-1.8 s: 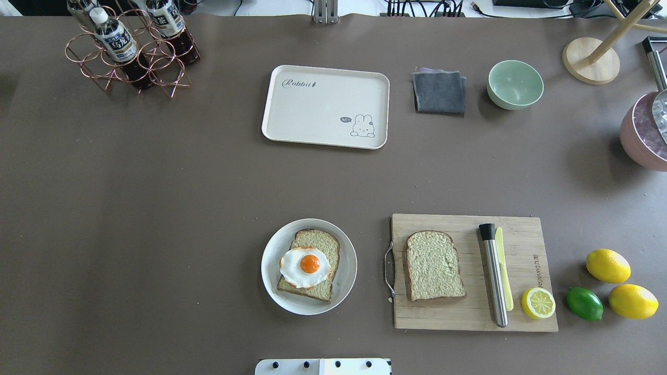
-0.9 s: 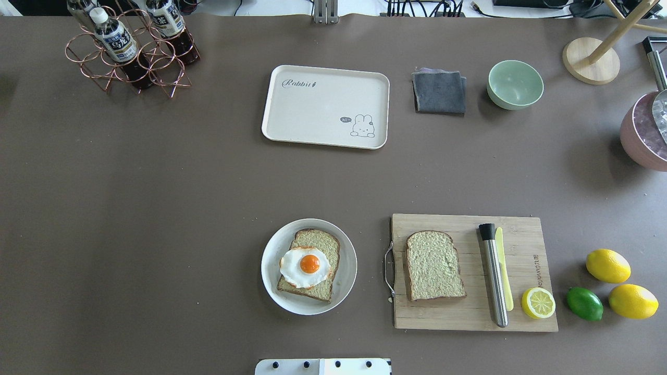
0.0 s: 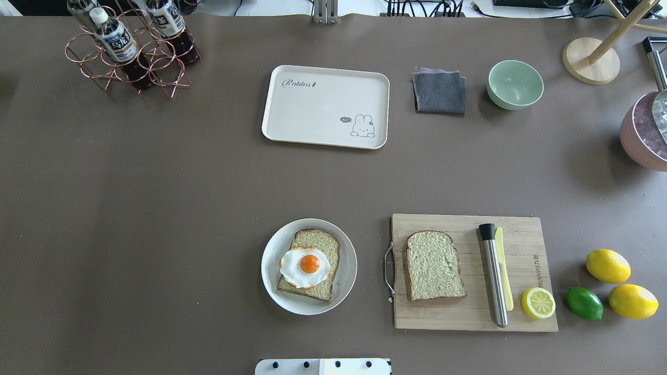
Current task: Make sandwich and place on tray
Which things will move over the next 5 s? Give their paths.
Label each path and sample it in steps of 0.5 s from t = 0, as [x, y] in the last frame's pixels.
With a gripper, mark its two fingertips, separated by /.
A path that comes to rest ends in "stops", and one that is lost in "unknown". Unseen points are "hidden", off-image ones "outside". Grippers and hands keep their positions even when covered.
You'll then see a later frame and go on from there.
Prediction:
robot's left gripper: outside outside outside outside/[2, 88] [76, 79]/[105, 85] [141, 98]/[176, 96] [180, 118]/[220, 120] [186, 118]/[227, 121] stops
robot's right gripper: outside outside outside outside [615, 120]/[657, 114] [532, 141]/[572, 146] [481, 186]/[520, 194] [464, 231]/[500, 237] [456, 258]/[489, 262] [453, 278]/[480, 279] [450, 287]/[473, 287]

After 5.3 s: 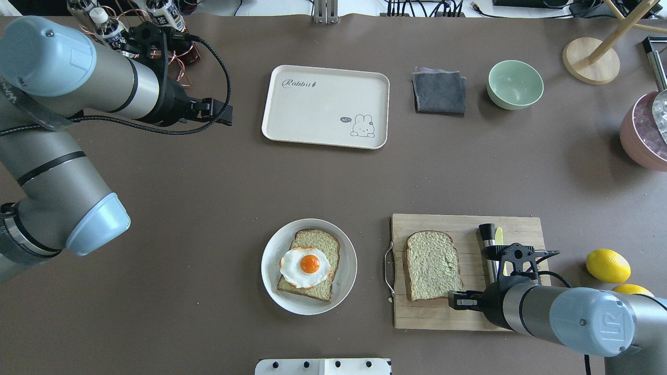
plain bread slice: [434, 266] [429, 264] [427, 261] [422, 250] [388, 237] [324, 240] [309, 251] [309, 254] [309, 260] stops
robot's left gripper: [187, 117]/[228, 120] [187, 117]/[229, 120] [187, 118]/[228, 120] [185, 117]/[226, 121] [183, 115]/[224, 120] [182, 115]/[223, 120] [183, 115]/[224, 119] [184, 115]/[225, 119] [184, 116]/[225, 120] [191, 126]/[232, 128] [219, 173]/[259, 169]
robot's right gripper: [450, 288]/[470, 288] [453, 286]/[456, 286] [452, 273]/[455, 273] [435, 252]/[437, 252] [370, 245]/[372, 246] [329, 263]/[332, 263] [324, 276]/[327, 277] [326, 285]/[330, 286] [329, 253]/[357, 260] [409, 181]/[450, 189] [544, 108]/[586, 104]

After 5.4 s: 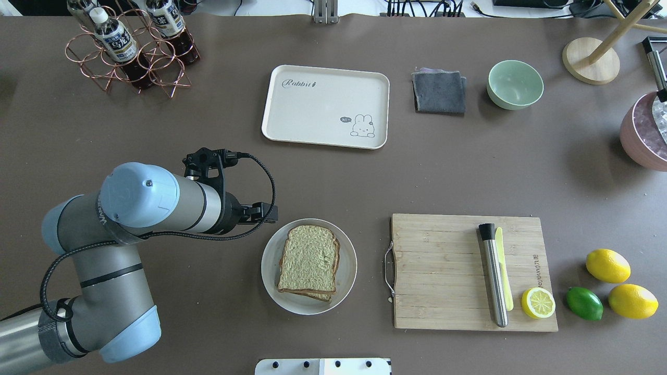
plain bread slice: [310, 260] [310, 260] [308, 260] [307, 259] [313, 225] [318, 180] [324, 135] [330, 101] [332, 95] stops
round white plate: [308, 267] [308, 267] [308, 266] [307, 266] [312, 234] [316, 192] [321, 146] [327, 112] [329, 106] stops
bread slice with egg topping: [310, 266] [310, 266] [309, 265] [308, 265] [313, 233] [318, 191] [324, 147] [330, 113] [331, 107] stops
fried egg: hidden hidden hidden hidden hidden [314, 193] [320, 147] [327, 112] [328, 106] stops
robot's left gripper: [234, 218]/[273, 214] [238, 246]/[274, 243] [251, 255]/[275, 254] [263, 255]/[269, 254] [267, 240]/[269, 240] [272, 173]/[274, 173] [283, 112]/[285, 112] [290, 94]/[291, 94] [284, 90]/[293, 91] [253, 92]/[285, 95] [191, 104]/[228, 106]
robot's right gripper: [654, 90]/outside outside outside outside outside outside outside outside outside outside outside

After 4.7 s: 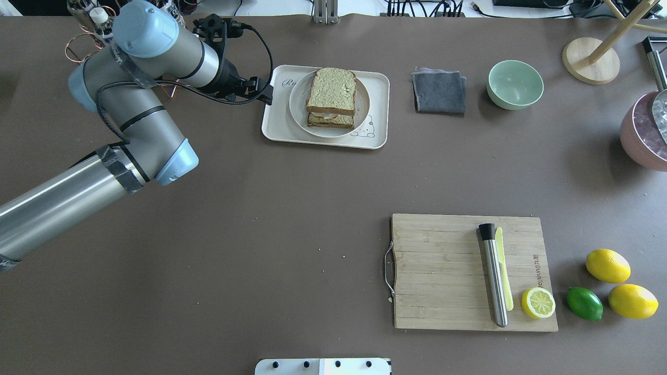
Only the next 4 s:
robot's left gripper: [238, 98]/[272, 100] [148, 106]/[186, 109] outside/[36, 103] outside outside outside outside outside outside

